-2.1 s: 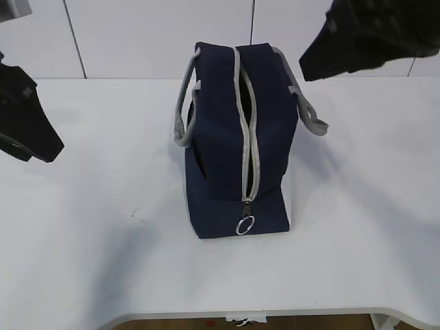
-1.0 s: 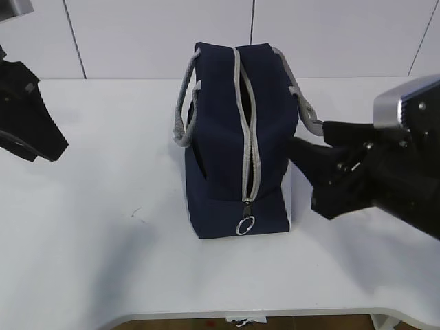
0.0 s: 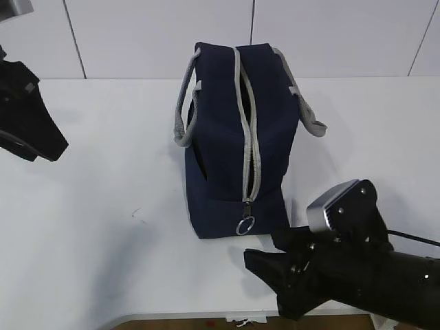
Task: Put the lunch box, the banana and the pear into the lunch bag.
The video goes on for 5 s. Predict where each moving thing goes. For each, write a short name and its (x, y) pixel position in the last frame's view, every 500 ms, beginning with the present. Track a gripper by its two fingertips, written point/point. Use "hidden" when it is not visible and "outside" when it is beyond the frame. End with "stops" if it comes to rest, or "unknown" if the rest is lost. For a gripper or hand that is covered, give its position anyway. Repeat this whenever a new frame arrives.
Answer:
robot's left gripper: (43, 154)/(63, 154) (43, 154)/(63, 154) (44, 154)/(63, 154) (46, 154)/(65, 154) (49, 153)/(68, 153) (49, 153)/(69, 152) (52, 153)/(71, 151) (56, 152)/(75, 150) (57, 151)/(76, 149) (63, 150)/(82, 146) (68, 148)/(87, 143)
robot's right gripper: (251, 260)/(274, 239) (241, 247)/(265, 230) (231, 239)/(254, 220) (230, 247)/(252, 227) (230, 245)/(253, 226) (222, 246)/(244, 225) (230, 238)/(249, 222) (237, 240)/(248, 231) (243, 234)/(250, 228) (246, 231)/(247, 230) (247, 230)/(247, 230)

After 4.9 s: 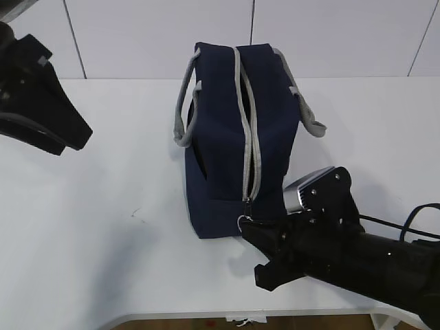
navy lunch bag: (239, 140) (238, 140) (239, 140) (240, 140) (242, 140) (240, 136) (237, 132) (236, 125) (233, 115) (226, 110) (223, 109)
robot's left gripper: (68, 148)/(87, 143) (68, 148)/(87, 143) (69, 148)/(87, 143) (69, 148)/(87, 143) (69, 148)/(87, 143) (79, 167)/(97, 169) (107, 149)/(125, 155) (110, 149)/(128, 155) (134, 138)/(152, 143) (162, 107)/(189, 110) (180, 102)/(203, 103)
robot's right gripper: (247, 231)/(247, 231) (256, 218)/(256, 218) (272, 205)/(272, 205) (286, 231)/(286, 231) (277, 219)/(277, 219) (267, 177)/(267, 177) (250, 123)/(250, 123) (251, 56)/(251, 56) (247, 18)/(247, 18) (225, 14)/(225, 14) (219, 14)/(219, 14)

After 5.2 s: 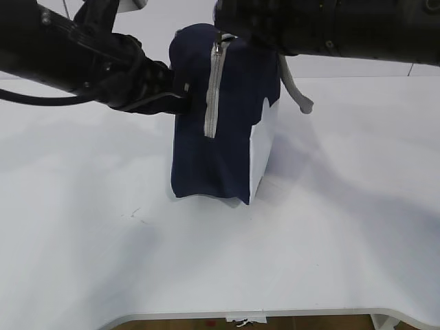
navy lunch bag: (223, 109) (214, 124) (202, 137) (191, 149) (180, 160) (172, 168) (167, 170) (162, 173) (157, 175) (136, 152) (125, 153)
robot's left gripper: (190, 104)/(194, 104) (168, 140)/(168, 140) (150, 148)/(150, 148) (129, 163)/(129, 163) (102, 177)/(102, 177) (97, 180)/(99, 182) (83, 90)/(114, 98) (144, 87)/(171, 92) (160, 97)/(160, 98) (142, 70)/(142, 70) (136, 69)/(137, 69)
robot's right gripper: (219, 15)/(219, 15) (228, 12)/(228, 12) (243, 16)/(243, 16) (248, 30)/(248, 30) (245, 43)/(245, 43) (233, 41)/(233, 41) (223, 38)/(223, 38) (218, 36)/(218, 36) (223, 38)/(223, 38) (237, 46)/(237, 46) (233, 88)/(234, 88)

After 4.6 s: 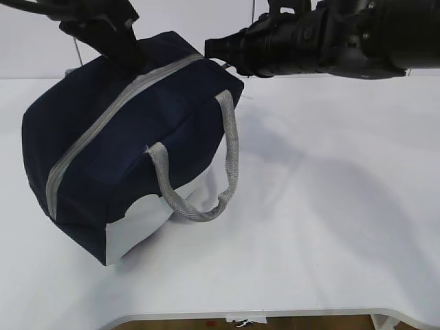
navy lunch bag: (129, 144) (123, 156) (133, 160) (139, 165) (136, 165) (127, 164) (123, 164) stops
robot's left gripper: (139, 67)/(139, 67) (136, 69)/(136, 69) (139, 67)/(139, 67) (162, 93)/(162, 93) (150, 86)/(152, 87) (115, 77)/(134, 86) (66, 35)/(91, 45) outside outside outside outside
robot's right gripper: (237, 56)/(237, 56) (232, 89)/(232, 89) (236, 82)/(236, 82) (228, 82)/(249, 81) (240, 13)/(268, 5) (308, 14)/outside (380, 77)/(410, 54) (432, 131)/outside outside outside outside

